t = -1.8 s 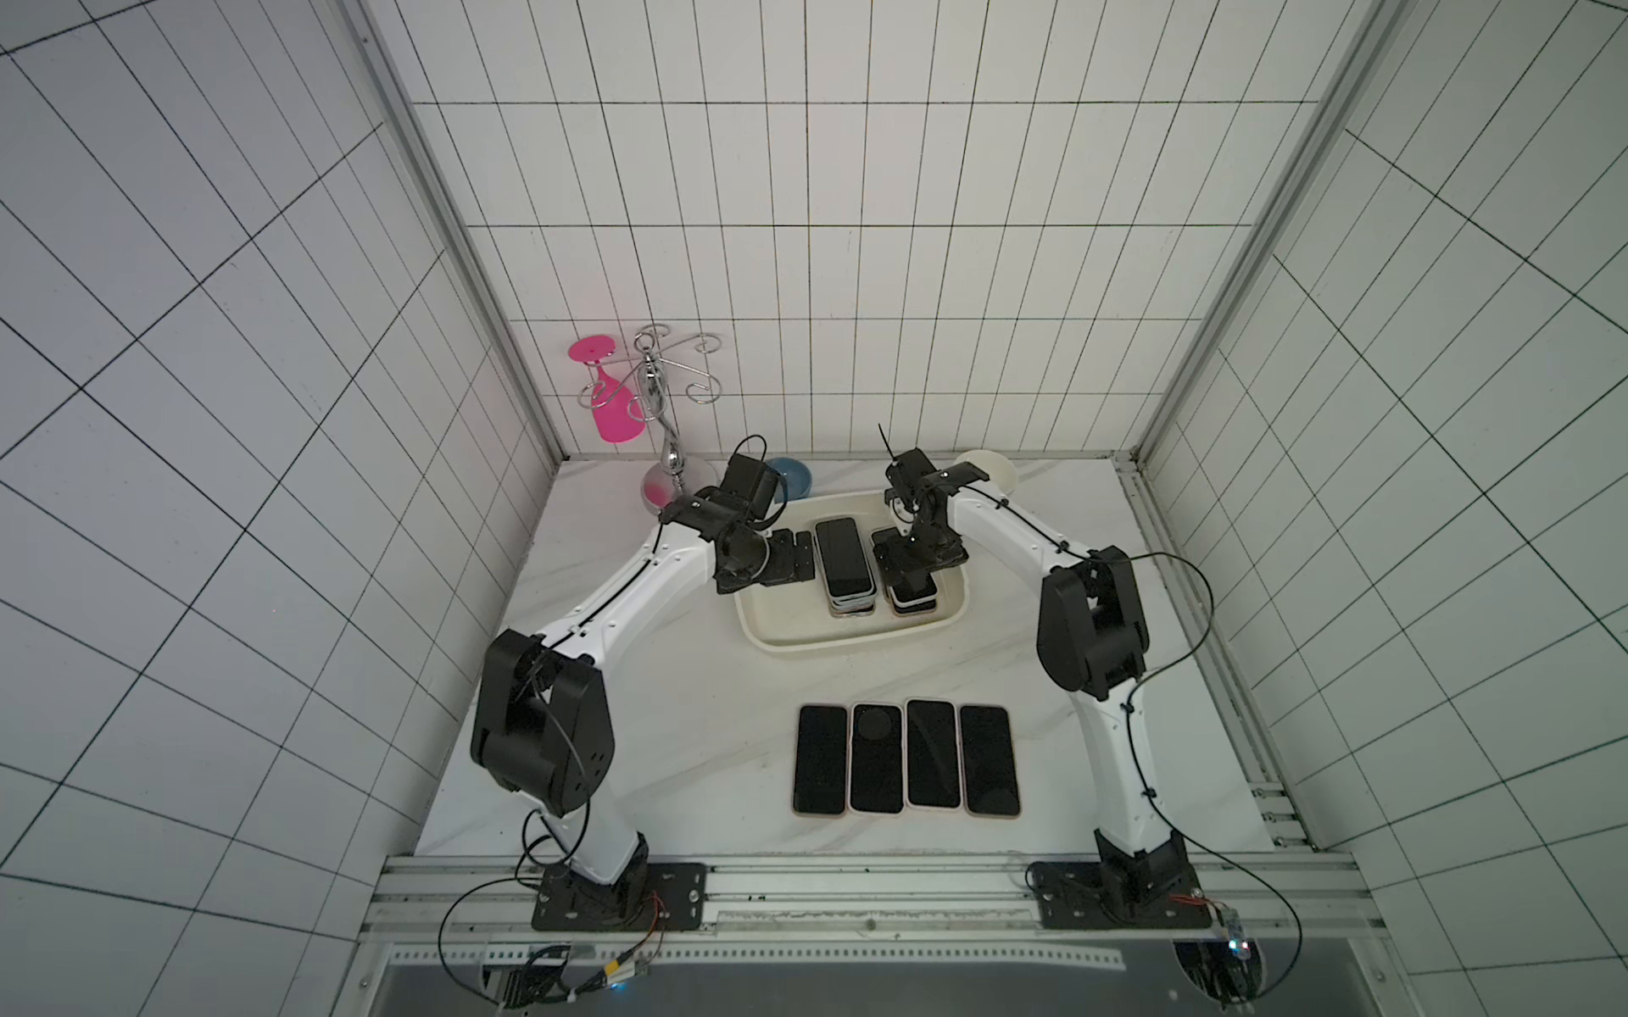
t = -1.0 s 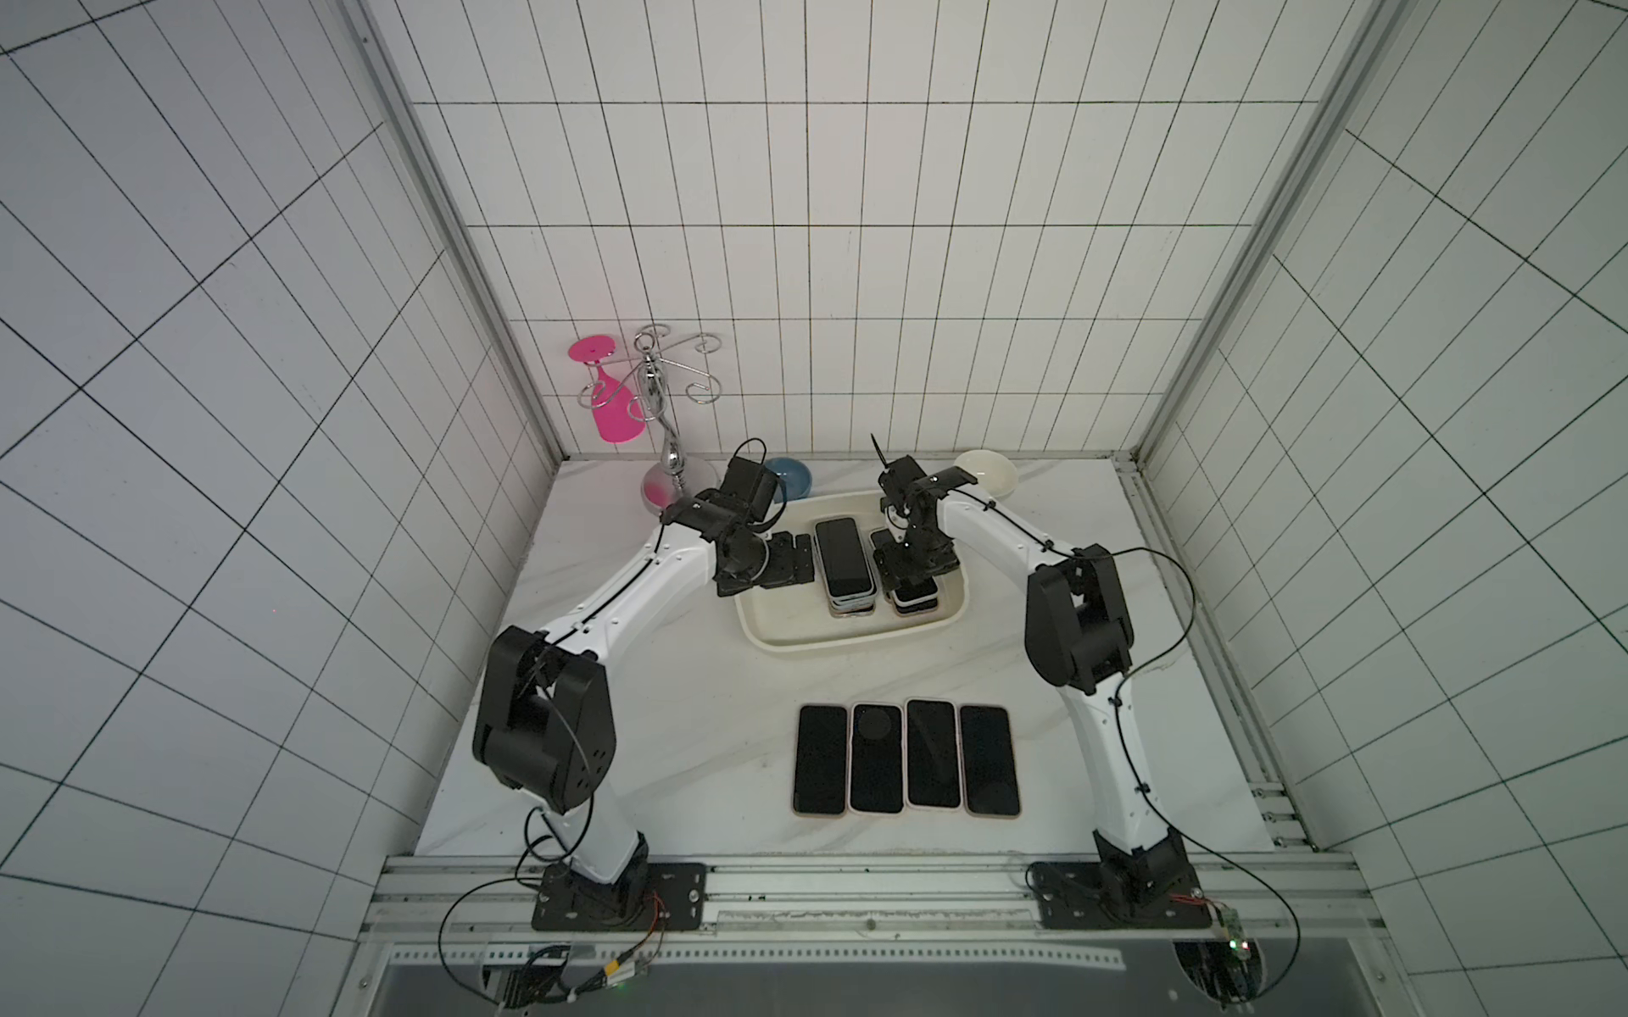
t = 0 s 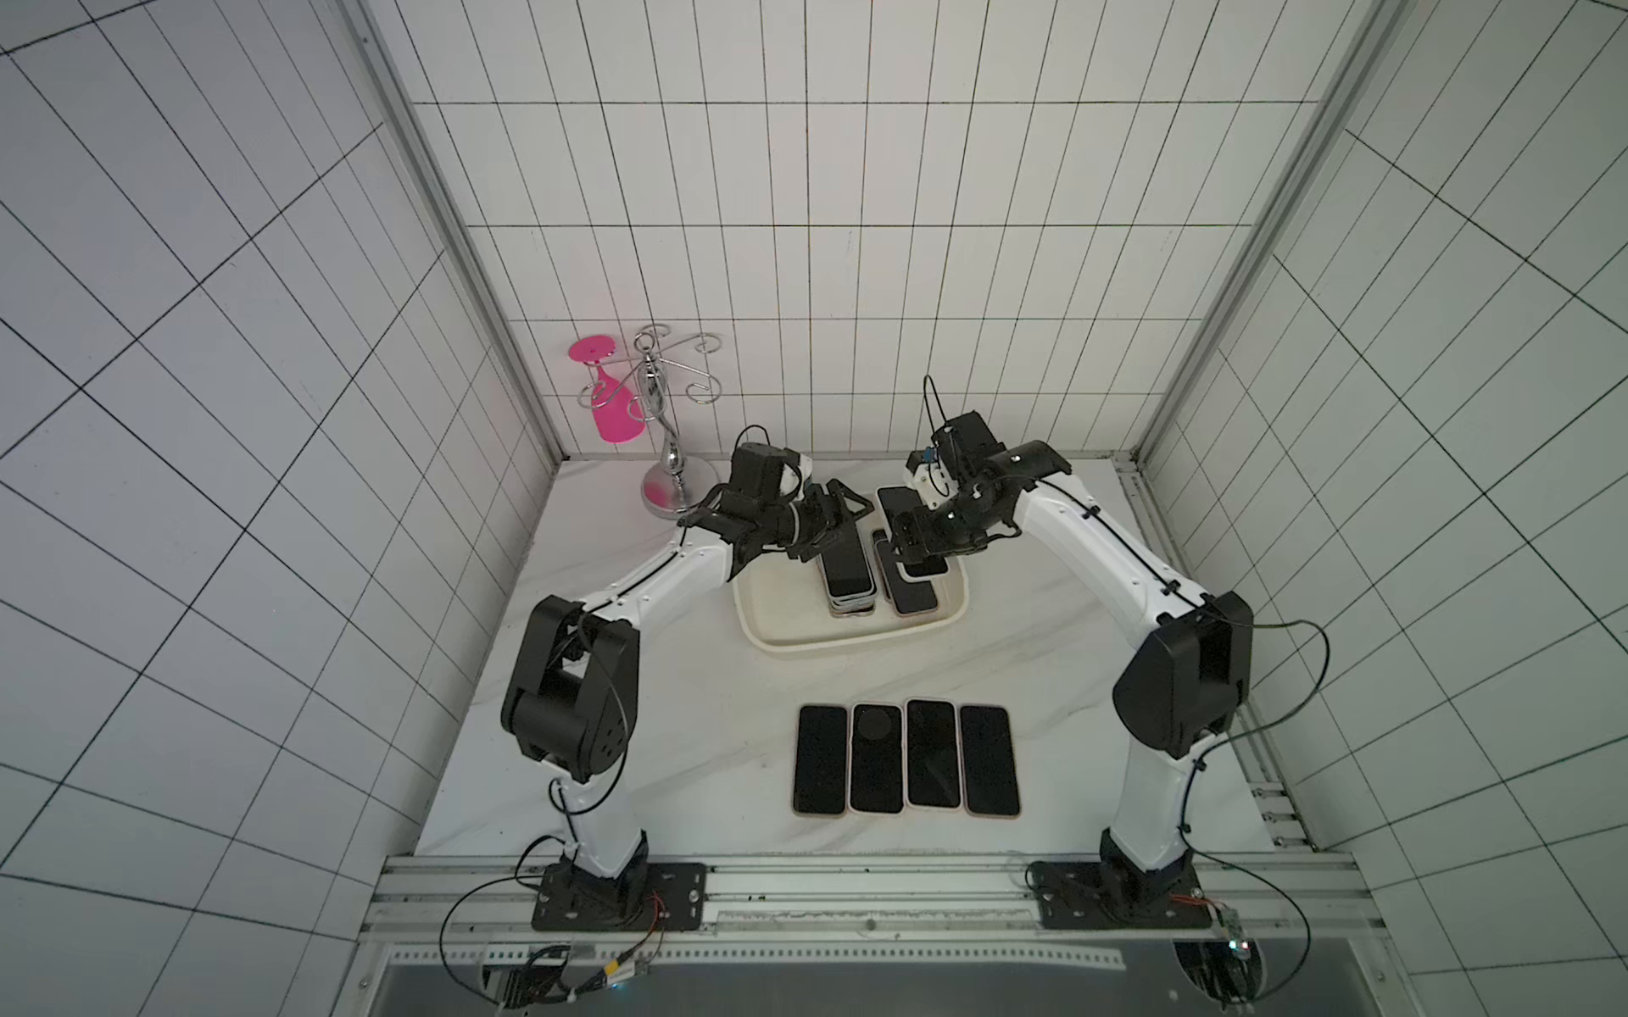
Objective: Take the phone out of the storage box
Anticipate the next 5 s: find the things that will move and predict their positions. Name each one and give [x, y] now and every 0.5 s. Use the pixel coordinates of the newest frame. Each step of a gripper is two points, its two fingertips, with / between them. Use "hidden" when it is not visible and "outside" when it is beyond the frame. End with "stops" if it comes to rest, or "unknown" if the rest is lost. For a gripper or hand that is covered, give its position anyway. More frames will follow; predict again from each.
black phone with cream case: [913, 531] [900, 544] [879, 551] [788, 618] [760, 730] [769, 747] stops
robot's left gripper: [843, 534]/[873, 507] [878, 525]/[889, 513] [871, 528]/[874, 524] [774, 581]/[779, 578] [744, 705]/[751, 703] [760, 713]/[767, 711] [768, 713]/[775, 712] [734, 748]/[781, 731] [734, 747]/[784, 725] [737, 747]/[795, 722] [715, 752]/[775, 725]
robot's right gripper: [893, 555]/[935, 548] [882, 563]/[923, 560] [877, 561]/[921, 561] [907, 534]/[954, 538] [904, 552]/[947, 557] [905, 562]/[949, 568] [906, 570]/[950, 574] [905, 571]/[949, 576] stops

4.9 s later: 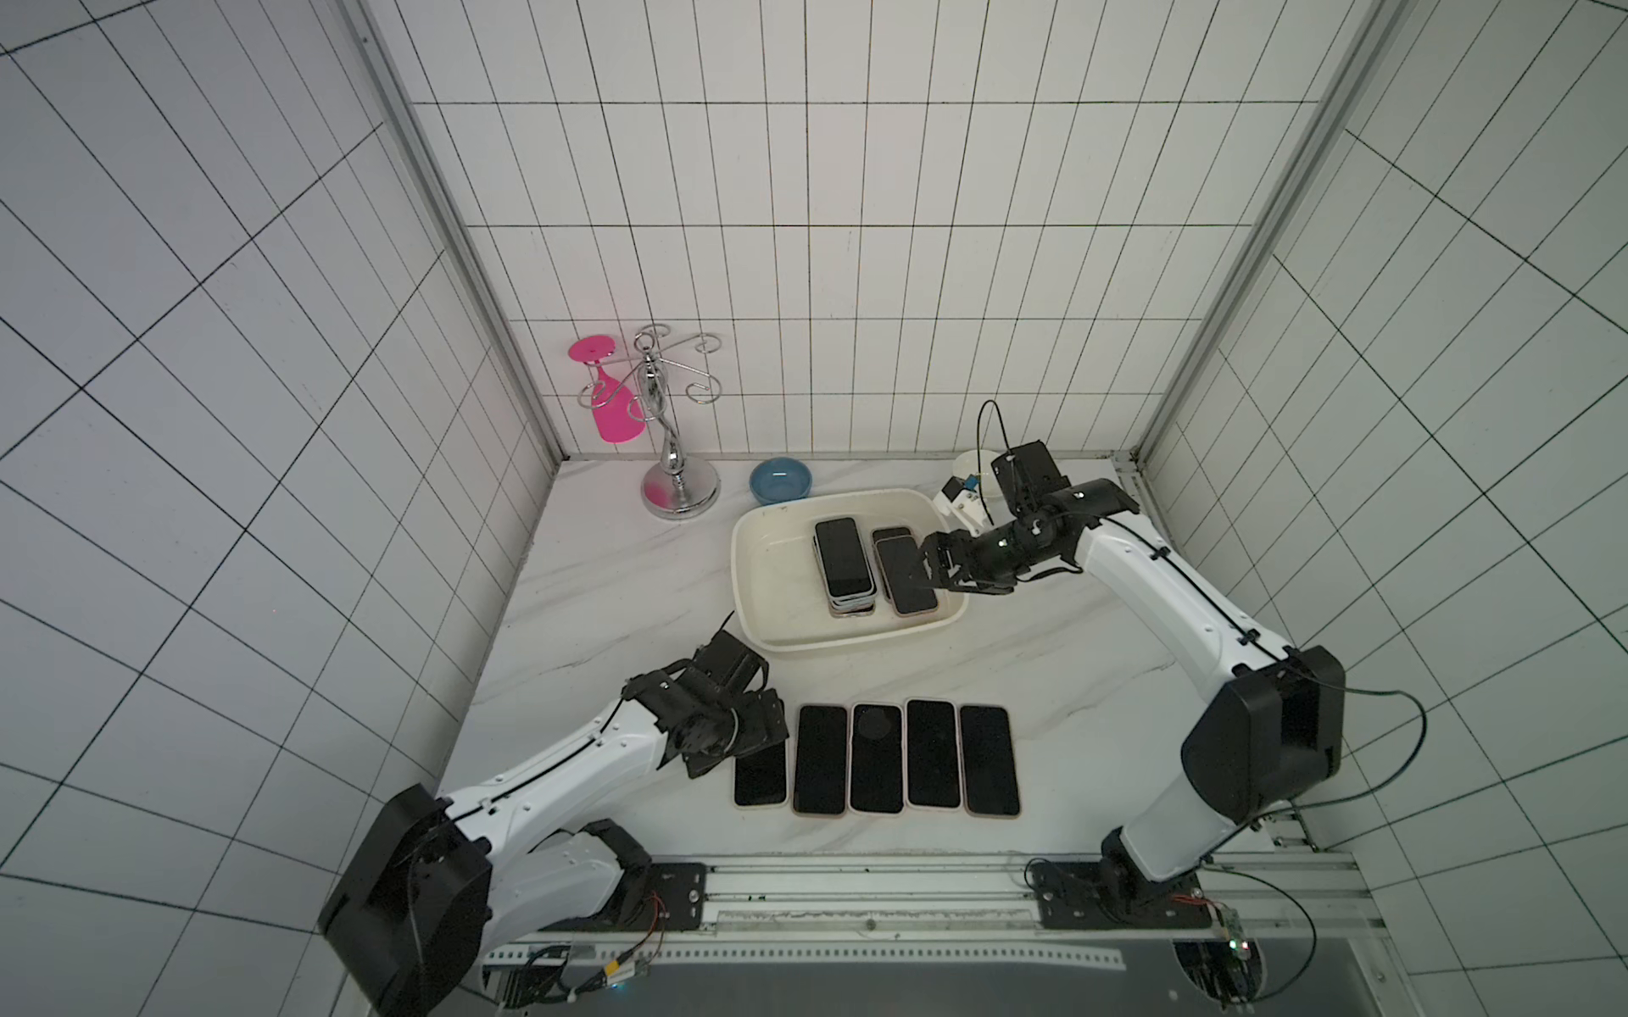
black phone with pink case: [906, 572] [906, 572] [906, 572] [906, 572] [908, 570] [912, 557] [915, 530] [897, 550] [868, 564] [817, 613] [759, 670]
robot's left gripper: [723, 754]/[783, 727] [685, 718]/[702, 707] [723, 725]/[728, 723] [738, 719]/[745, 716] [719, 746]/[737, 736] [722, 680]/[754, 662] [818, 539]/[852, 513] [859, 541]/[887, 520] [871, 534]/[875, 532] [731, 599]/[737, 597] [711, 668]/[717, 667]
robot's right gripper: [902, 582]/[947, 587] [898, 547]/[950, 548] [886, 586]/[937, 575] [884, 588]/[935, 573] [891, 589]/[932, 576] [898, 564]/[939, 551] [891, 550]/[931, 543] [880, 558]/[917, 556] [870, 563]/[905, 564] [889, 547]/[932, 547] [896, 559]/[943, 557]

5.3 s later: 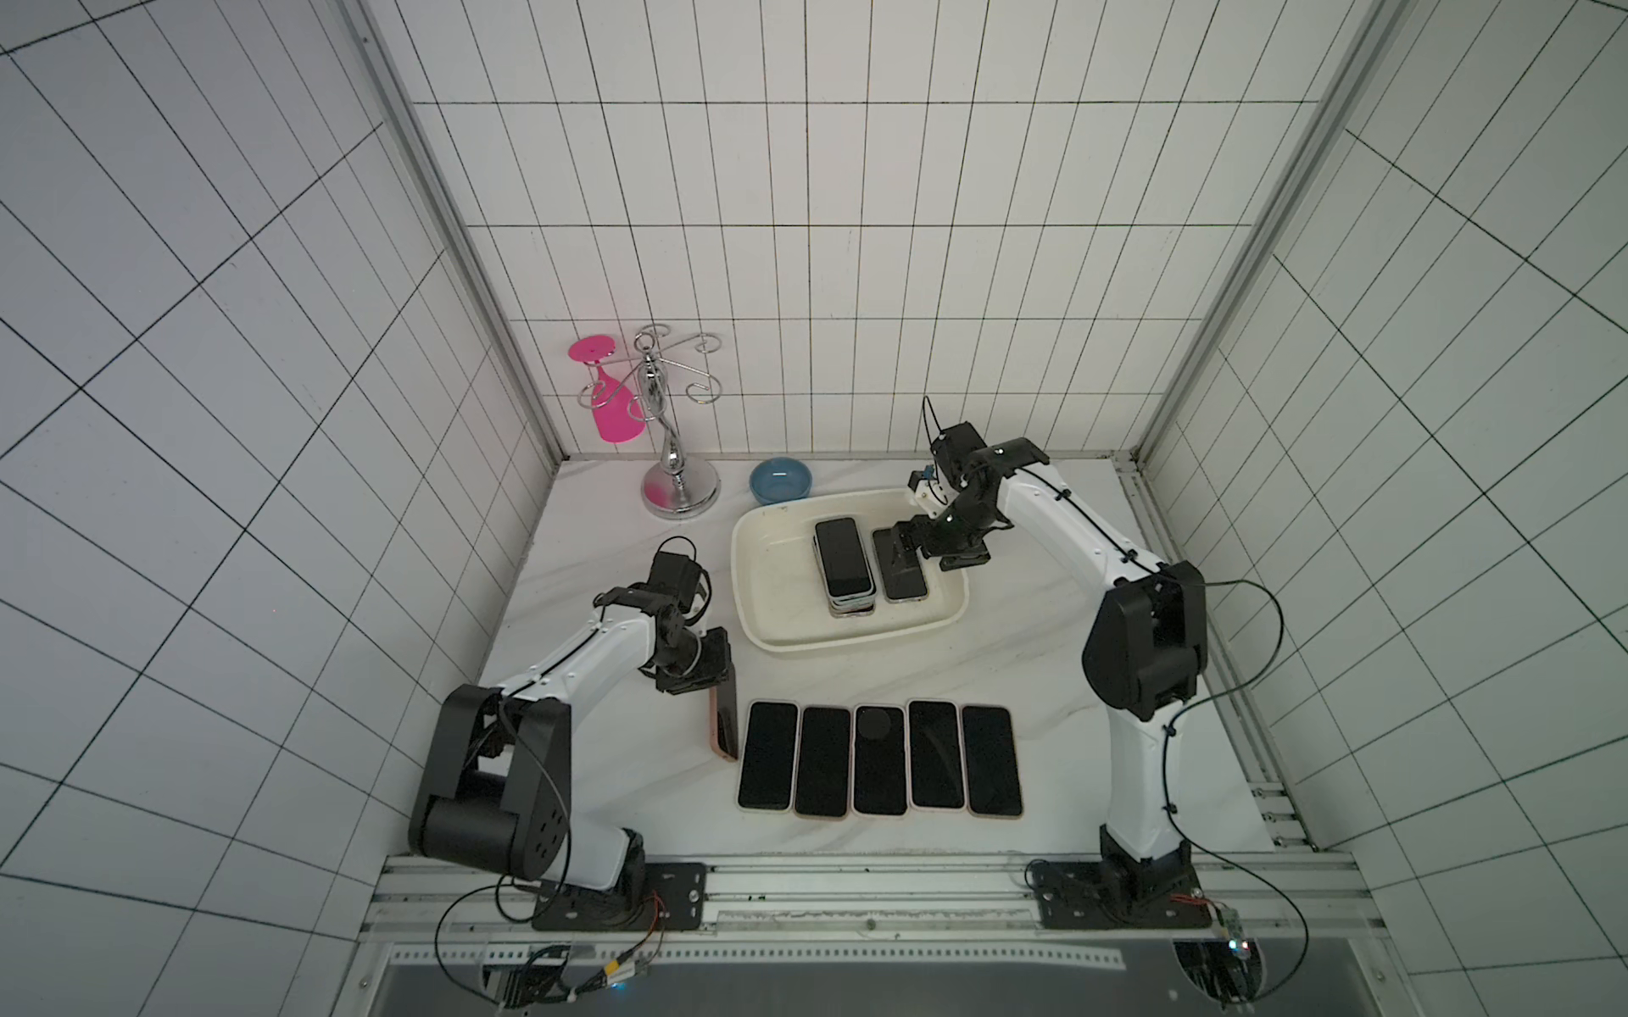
black phone with pink case: [725, 704] [719, 706] [711, 709] [710, 709] [708, 720] [705, 740] [706, 743] stops
robot's left gripper: [722, 683]/[727, 681] [711, 700]/[742, 690] [672, 622]/[708, 604] [715, 628]/[716, 627] [725, 661]/[726, 661] [714, 683]/[732, 671] [642, 679]/[642, 679] [682, 712]/[683, 711] [688, 725]/[688, 724] [689, 732]/[689, 731] [685, 740]/[693, 725]

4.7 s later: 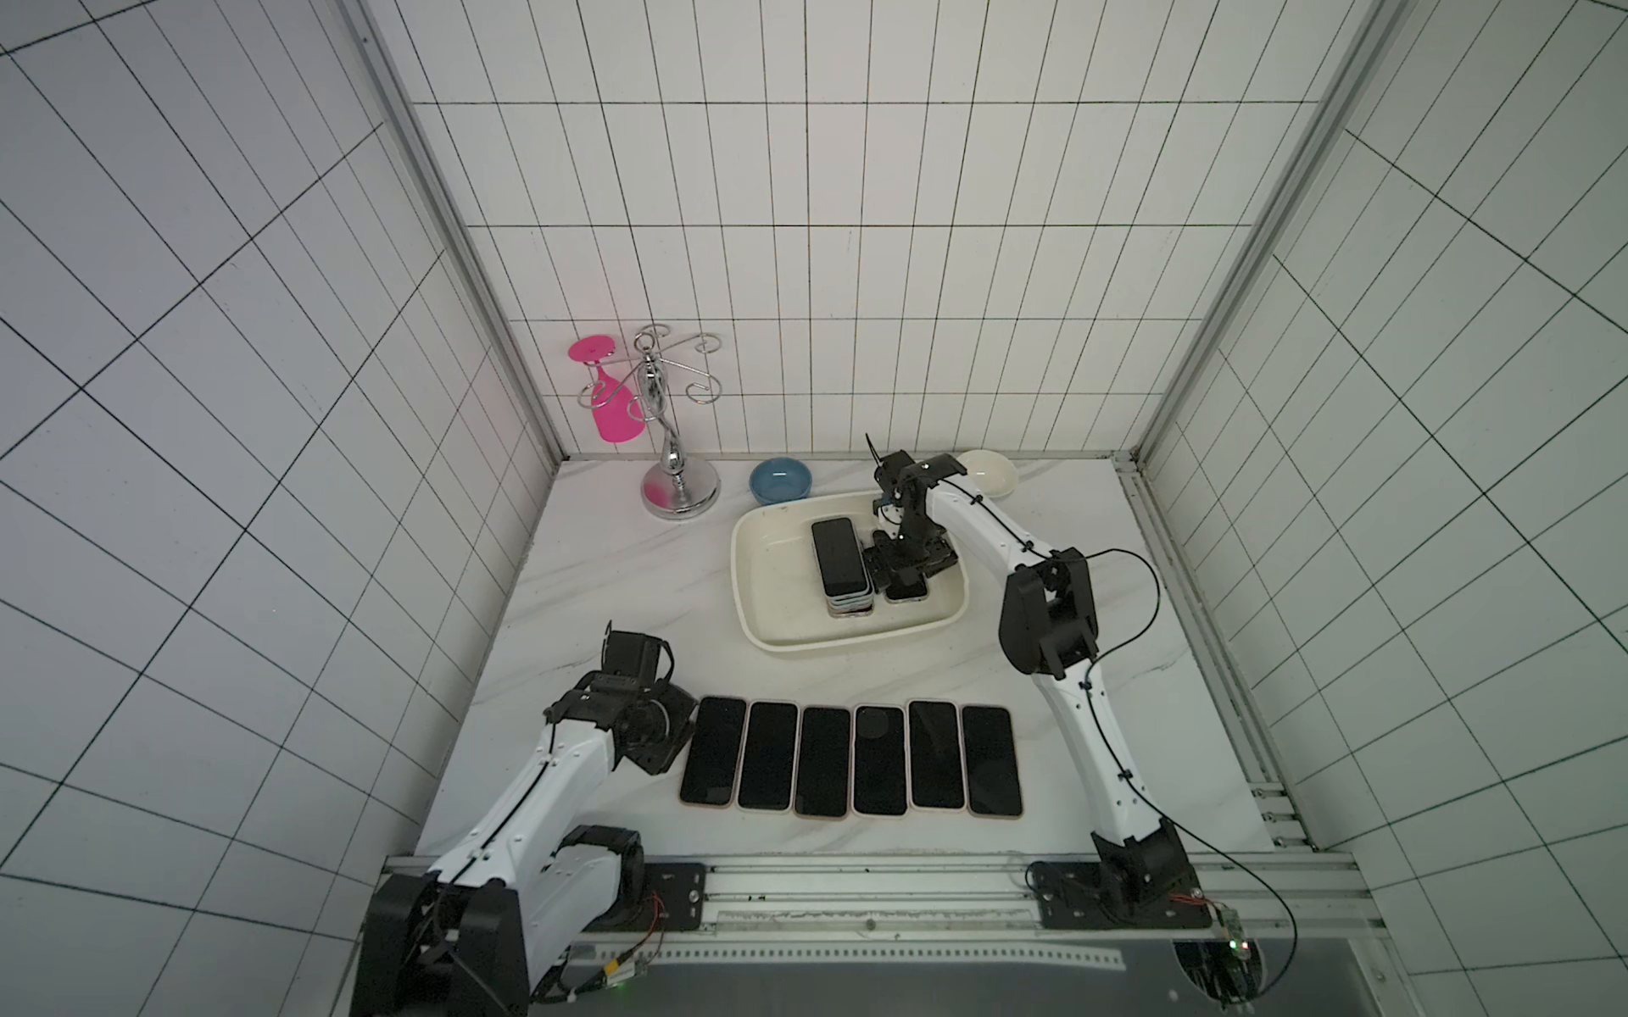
black phone with pink case: [898, 564] [901, 564] [903, 563] [906, 562] [904, 545] [903, 529] [898, 539] [902, 544] [890, 544] [883, 544] [695, 559]
robot's left gripper: [691, 730]/[692, 729] [678, 738]/[694, 710] [674, 690]/[692, 663] [678, 634]/[694, 609] [776, 533]/[792, 511] [850, 544]/[867, 520] [871, 532]/[885, 510] [871, 542]/[887, 517] [862, 553]/[881, 528] [870, 530]/[874, 526] [686, 543]/[690, 539]
robot's right gripper: [882, 589]/[930, 573] [884, 590]/[931, 573] [890, 588]/[930, 574] [893, 584]/[933, 571] [892, 546]/[934, 538] [888, 551]/[929, 546] [883, 560]/[923, 556] [885, 564]/[925, 562] [877, 562]/[915, 561] [873, 563]/[909, 563] [886, 554]/[931, 554]

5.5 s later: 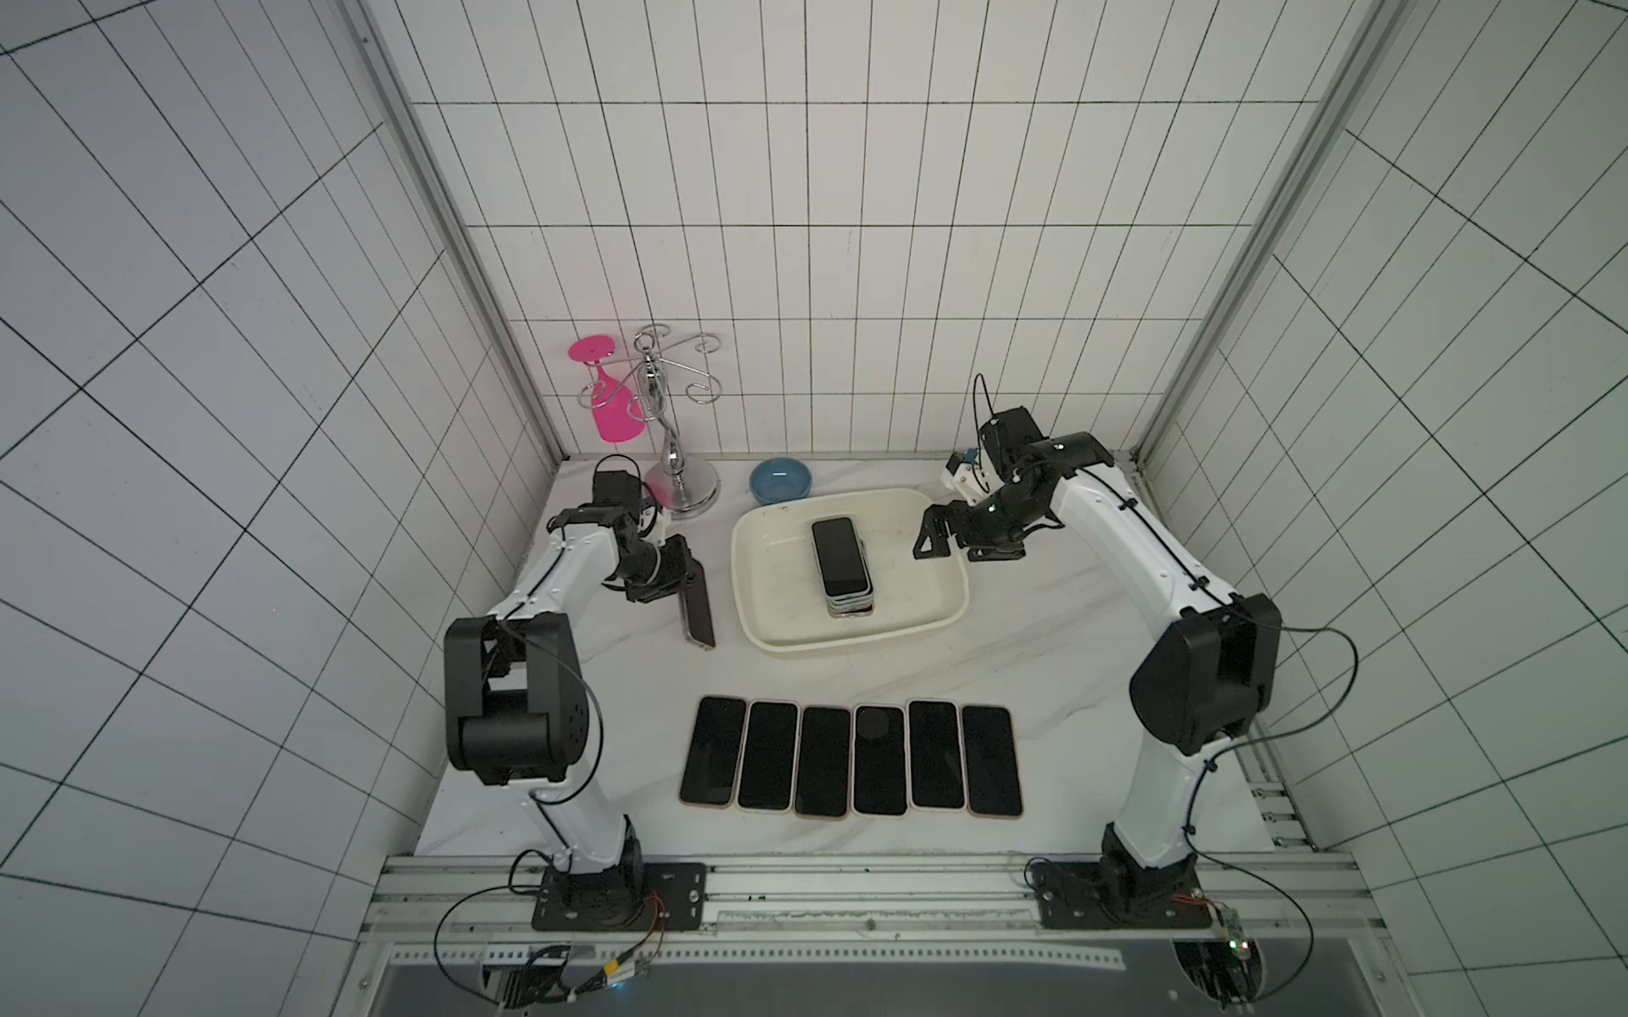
black phone with pink case: [695, 600] [730, 588] [724, 597] [724, 611] [734, 633] [739, 642] stops
robot's left gripper: [692, 585]/[697, 582] [733, 567]/[738, 566] [736, 574]/[741, 572] [725, 601]/[730, 599] [739, 617]/[744, 616] [741, 627]/[746, 625] [740, 629]/[745, 627] [729, 629]/[750, 621] [702, 619]/[733, 607] [746, 533]/[806, 522] [834, 533]/[892, 524]
robot's right gripper: [915, 555]/[967, 558] [935, 583]/[947, 583] [943, 608]/[957, 609] [940, 606]/[954, 607] [937, 604]/[950, 605] [935, 604]/[948, 605] [934, 604]/[948, 605] [932, 607]/[946, 608] [928, 607]/[947, 608] [924, 569]/[969, 571] [950, 559]/[1000, 561]

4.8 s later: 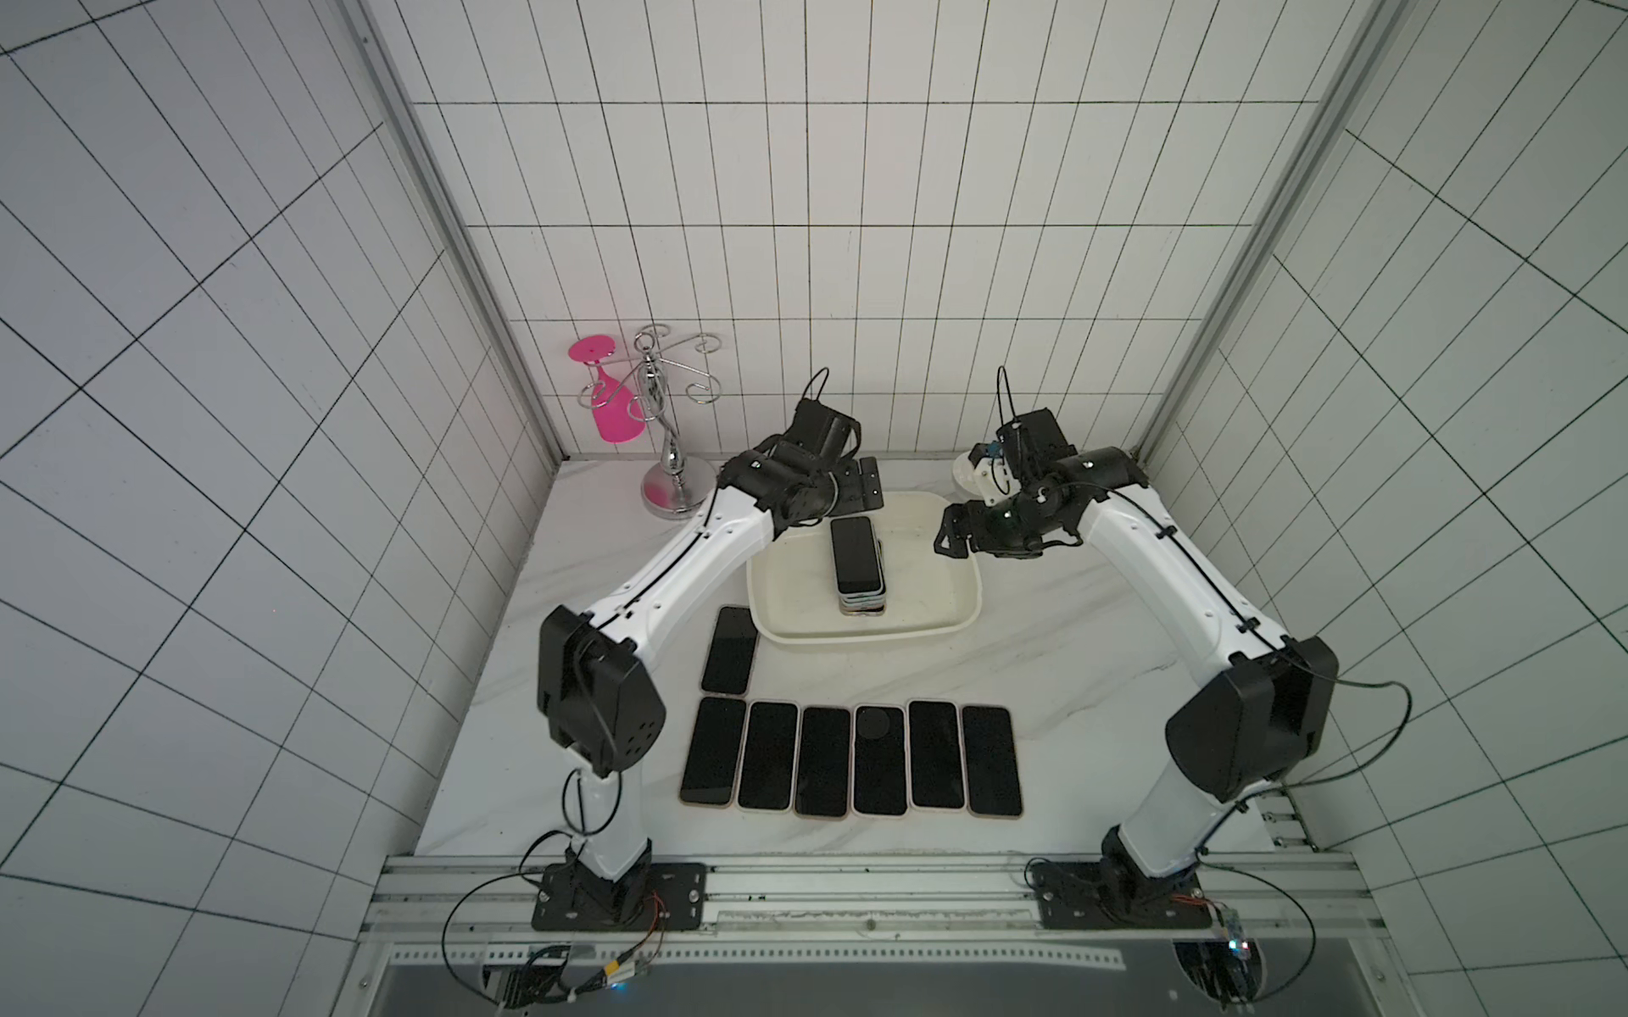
black phone with pale case: [855, 554] [855, 554] [855, 554] [855, 554] [855, 554] [855, 554] [846, 553] [844, 556] [848, 561] [889, 568] [956, 578]
robot's left gripper: [814, 498]/[875, 486] [828, 553]/[884, 544] [832, 569]/[886, 561] [838, 569]/[884, 563] [833, 574]/[885, 568] [836, 573]/[879, 570] [825, 574]/[870, 575] [823, 572]/[869, 572] [829, 577]/[876, 576] [834, 580]/[881, 579] [836, 565]/[894, 557]
robot's right gripper: [938, 547]/[987, 548] [956, 564]/[1006, 566] [958, 570]/[1006, 572] [961, 577]/[1009, 579] [958, 578]/[1006, 581] [960, 580]/[1006, 582] [950, 556]/[995, 563] [895, 531]/[923, 552] [862, 536]/[883, 558] [857, 544]/[862, 553] [895, 553]/[898, 558]

